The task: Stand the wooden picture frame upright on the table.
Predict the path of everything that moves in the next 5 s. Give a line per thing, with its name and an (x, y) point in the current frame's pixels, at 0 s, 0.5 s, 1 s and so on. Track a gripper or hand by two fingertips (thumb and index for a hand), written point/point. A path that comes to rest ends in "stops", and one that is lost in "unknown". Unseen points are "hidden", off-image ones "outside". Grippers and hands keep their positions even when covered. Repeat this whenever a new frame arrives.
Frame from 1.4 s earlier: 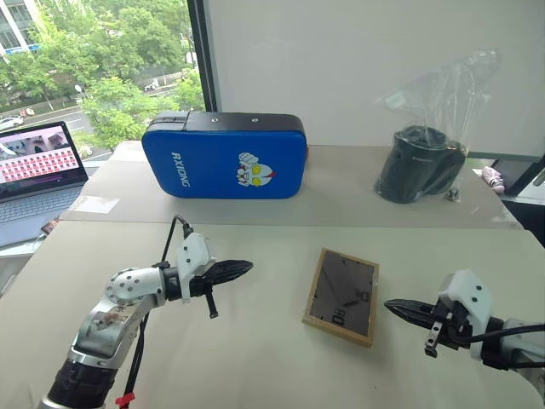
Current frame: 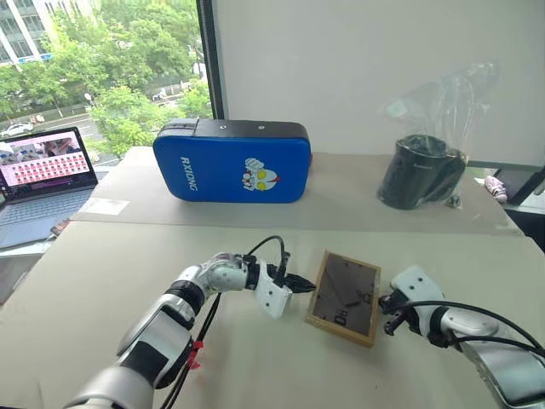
wooden picture frame: (343, 297) (338, 296) (314, 296) (254, 309) (255, 313) (266, 310) (266, 307) (271, 306) (272, 306) stops
left gripper: (316, 286)/(315, 289) (314, 283)/(314, 285) (294, 289)/(294, 291) (225, 306)/(225, 308) (198, 306)/(197, 315) (217, 285)/(215, 321) (250, 301)/(246, 330) (255, 308)/(252, 326) (255, 312)/(253, 325) stops
right gripper: (378, 300)/(379, 302) (369, 301)/(369, 303) (342, 301)/(342, 304) (285, 305)/(285, 308) (291, 310)/(292, 312) (312, 321)/(312, 323) (299, 310)/(299, 312) (306, 309)/(307, 311) (290, 250)/(290, 254) (269, 281)/(261, 302) (268, 285)/(260, 310)
human hand: outside outside (19, 226)/(32, 224) (14, 246)/(26, 245) (14, 239)/(25, 238) (21, 226)/(33, 225) (22, 228)/(33, 226) (23, 227)/(35, 225) (20, 228)/(32, 226) stops

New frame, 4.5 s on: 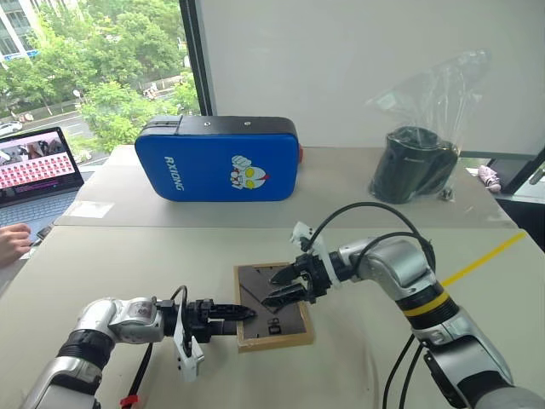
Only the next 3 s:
wooden picture frame: (272, 306) (275, 307) (276, 305) (274, 296) (273, 286) (302, 229) (314, 237)
left gripper: (256, 313)/(253, 327) (259, 313)/(256, 328) (260, 312)/(256, 326) (259, 301)/(257, 316) (258, 289)/(256, 305) (231, 256)/(241, 284) (233, 258)/(246, 289)
right gripper: (269, 281)/(261, 302) (268, 285)/(260, 310) (320, 276)/(316, 311) (309, 275)/(312, 315) (289, 284)/(294, 311) (320, 225)/(316, 244) (333, 220)/(329, 232)
human hand: (19, 230)/(31, 229) (18, 229)/(30, 227) (17, 230)/(29, 229) (20, 230)/(32, 229) (24, 229)/(37, 230) (30, 229)/(45, 229) (33, 229)/(48, 228)

